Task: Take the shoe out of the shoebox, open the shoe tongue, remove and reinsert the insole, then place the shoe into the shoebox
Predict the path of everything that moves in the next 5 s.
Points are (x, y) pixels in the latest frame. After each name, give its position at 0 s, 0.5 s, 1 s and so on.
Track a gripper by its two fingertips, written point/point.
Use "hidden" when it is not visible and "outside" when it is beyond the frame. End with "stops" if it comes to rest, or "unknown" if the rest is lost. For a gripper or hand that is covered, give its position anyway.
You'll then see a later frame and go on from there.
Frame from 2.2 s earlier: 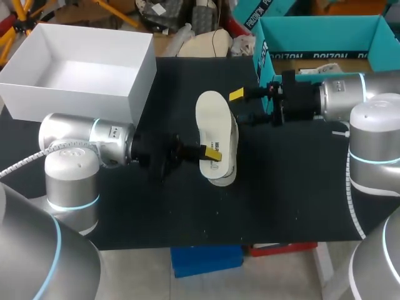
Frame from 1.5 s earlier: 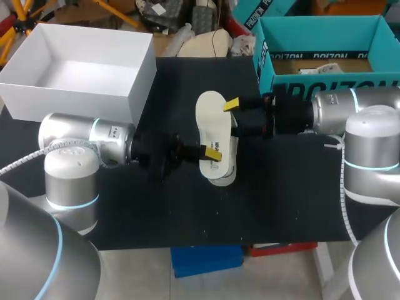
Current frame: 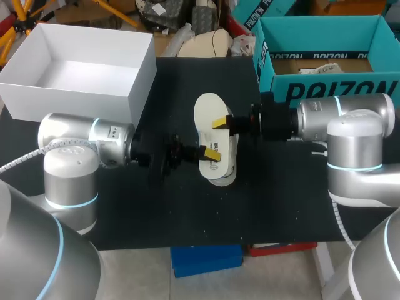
robot's left gripper: (220, 158)/(219, 160) (210, 149)/(202, 161) (210, 137)/(189, 154) (225, 141)/(195, 153) (230, 145)/(194, 152) (232, 146)/(194, 149) (237, 138)/(199, 139) (233, 112)/(197, 114) (231, 97)/(197, 99) (233, 98)/(199, 100) (235, 120)/(199, 121)

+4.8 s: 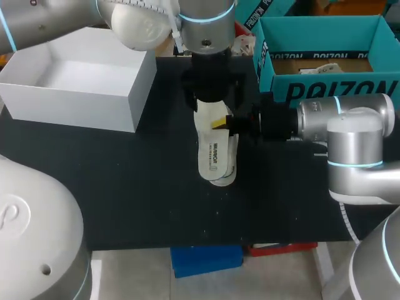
robot's left gripper: (235, 108)/(200, 109) (229, 138)/(192, 139) (230, 141)/(193, 146) (213, 132)/(181, 144) (202, 131)/(179, 149) (190, 128)/(187, 153) (180, 131)/(194, 151) (179, 138)/(189, 157) (191, 134)/(197, 154) (205, 135)/(208, 148) (216, 134)/(216, 142)

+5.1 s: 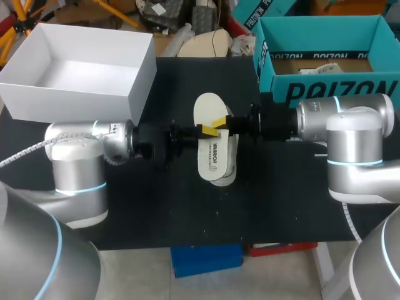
white insole with blue underside: (212, 136) (212, 137) (209, 141) (204, 142) (201, 148) (202, 157) (205, 163) (213, 163) (214, 164) (216, 166) (219, 164)
robot's left gripper: (217, 134)/(217, 141) (219, 137)/(219, 139) (216, 143)/(216, 144) (210, 145)/(210, 146) (207, 150)/(207, 151) (209, 160)/(208, 161) (211, 166)/(210, 168) (219, 167)/(218, 169) (221, 167)/(219, 169) (220, 173)/(218, 174) (224, 171)/(222, 172)
robot's right gripper: (211, 127)/(211, 127) (212, 126)/(212, 127) (216, 118)/(220, 130) (222, 112)/(232, 131) (222, 112)/(233, 131) (236, 118)/(250, 137) (248, 124)/(264, 144) stops

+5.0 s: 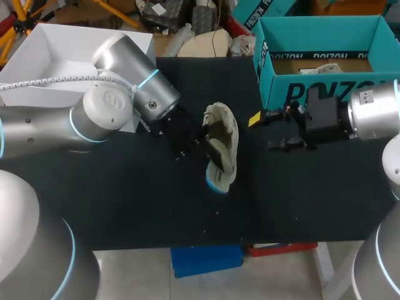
white insole with blue underside: (219, 164) (221, 156) (222, 150) (222, 150) (221, 151) (221, 150) (221, 146) (222, 142) (223, 144) stops
robot's left gripper: (224, 171)/(222, 172) (226, 163)/(225, 164) (228, 154)/(226, 155) (234, 147)/(222, 157) (230, 155)/(220, 164) (221, 164)/(219, 166) (222, 157)/(220, 158) (224, 149)/(222, 150) (223, 154)/(221, 155) (225, 158)/(223, 159) (232, 154)/(223, 158)

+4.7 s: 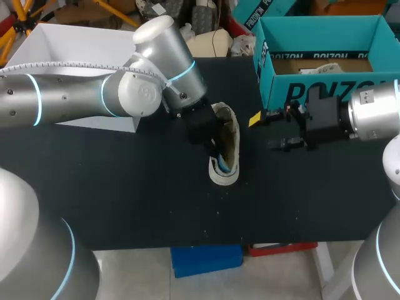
robot's left gripper: (225, 160)/(223, 160) (238, 147)/(221, 155) (231, 140)/(225, 142) (221, 149)/(221, 149) (218, 160)/(218, 160) (224, 164)/(224, 164) (228, 134)/(228, 134) (214, 96)/(214, 96) (216, 93)/(216, 93) (225, 109)/(225, 109) (222, 127)/(222, 127)

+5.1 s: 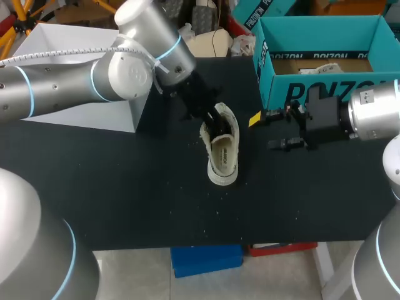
robot's left gripper: (222, 130)/(222, 130) (227, 125)/(227, 125) (214, 112)/(202, 127) (180, 112)/(163, 137) (153, 106)/(138, 134) (149, 109)/(135, 138) stops
robot's right gripper: (250, 125)/(265, 145) (250, 125)/(265, 145) (250, 125)/(265, 145) (250, 125)/(265, 145) (250, 125)/(265, 145) (250, 125)/(265, 145) (250, 125)/(265, 145) (251, 123)/(269, 142) (241, 108)/(268, 122) (231, 113)/(261, 119) (230, 113)/(261, 114)

